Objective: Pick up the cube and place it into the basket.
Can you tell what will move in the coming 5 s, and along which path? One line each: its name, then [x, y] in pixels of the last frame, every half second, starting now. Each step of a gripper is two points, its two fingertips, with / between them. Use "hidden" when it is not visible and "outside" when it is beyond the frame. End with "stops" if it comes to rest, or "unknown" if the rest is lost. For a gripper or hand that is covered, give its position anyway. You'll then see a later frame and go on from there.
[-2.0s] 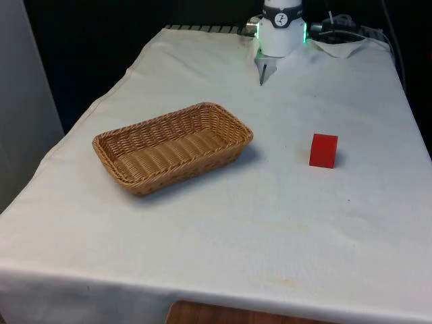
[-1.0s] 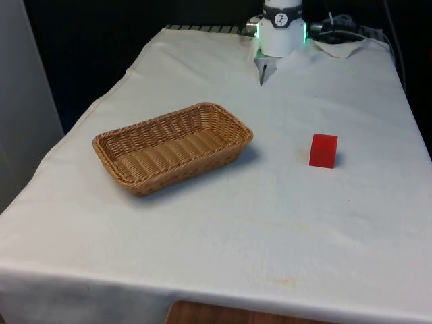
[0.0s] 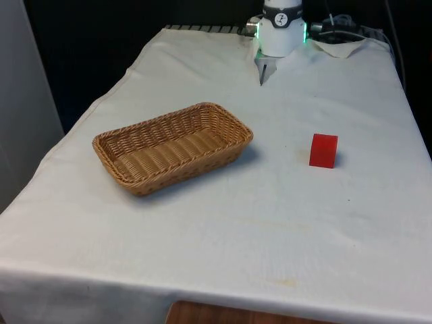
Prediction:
black two-finger gripper: outside outside outside [342, 36]/[390, 28] [342, 48]/[384, 40] [347, 54]/[387, 46] [356, 66]/[393, 55] [360, 81]/[396, 69] [364, 96]/[398, 84] [365, 110]/[399, 98] [360, 119]/[396, 107]

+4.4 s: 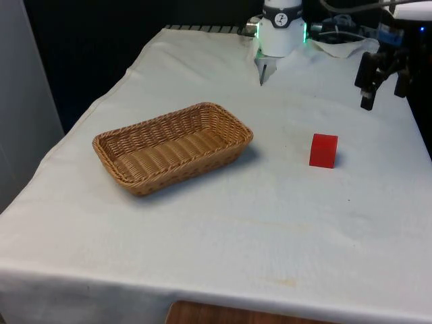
black two-finger gripper: [367, 109]/[400, 96] [361, 117]/[397, 105] [356, 126]/[394, 114] [351, 133]/[392, 121] [348, 132]/[391, 122] [340, 133]/[385, 125] [338, 133]/[385, 128] [335, 133]/[384, 131] [333, 133]/[381, 133] [322, 134]/[371, 136] [307, 135]/[355, 138]

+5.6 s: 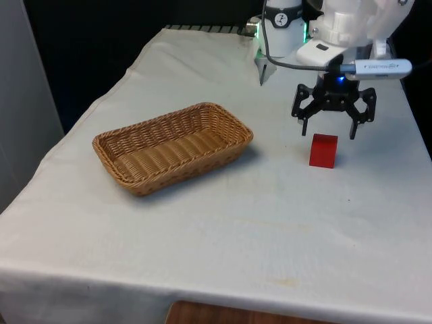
red cube: [323, 151] [323, 151] [323, 151] [323, 151] [324, 151] [325, 145] [327, 126] [328, 112] [328, 99] [327, 87] [311, 90]
black two-finger gripper: [304, 135]/[352, 138] [303, 138]/[351, 142] [302, 144]/[349, 148] [302, 149]/[347, 153] [305, 152]/[342, 155] [310, 147]/[338, 150] [311, 129]/[341, 131] [311, 116]/[342, 117] [310, 103]/[342, 103] [309, 92]/[342, 91] [294, 95]/[326, 92]

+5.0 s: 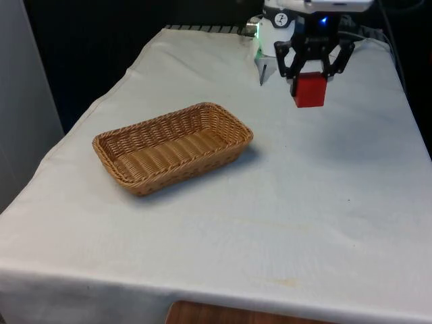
red cube: [310, 90] [294, 94] [272, 99] [249, 104] [229, 106] [217, 106] [208, 111] [194, 114] [181, 118] [174, 121] [173, 123]
black two-finger gripper: [293, 95]/[325, 92] [277, 100]/[308, 97] [256, 104]/[286, 102] [234, 108]/[264, 108] [214, 110]/[244, 110] [204, 109]/[232, 111] [195, 113]/[222, 117] [181, 116]/[209, 120] [169, 120]/[196, 124] [162, 123]/[188, 127] [161, 124]/[187, 128]

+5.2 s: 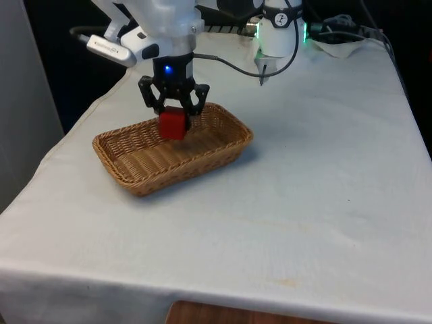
red cube: [173, 124] [175, 133] [178, 141] stops
black two-finger gripper: [161, 125]/[188, 129] [164, 133]/[190, 137] [165, 139]/[194, 144] [159, 136]/[200, 141] [156, 121]/[199, 126] [154, 101]/[199, 106] [154, 83]/[201, 87] [156, 65]/[205, 68] [166, 55]/[218, 56] [181, 51]/[235, 50] [195, 46]/[248, 44]

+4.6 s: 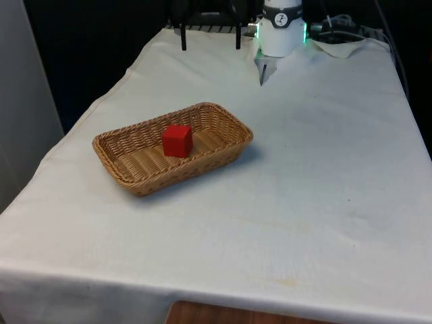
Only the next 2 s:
black two-finger gripper: [184, 50]/[238, 49] [197, 45]/[250, 42] [209, 41]/[260, 37] [217, 39]/[267, 35] [222, 38]/[271, 34]

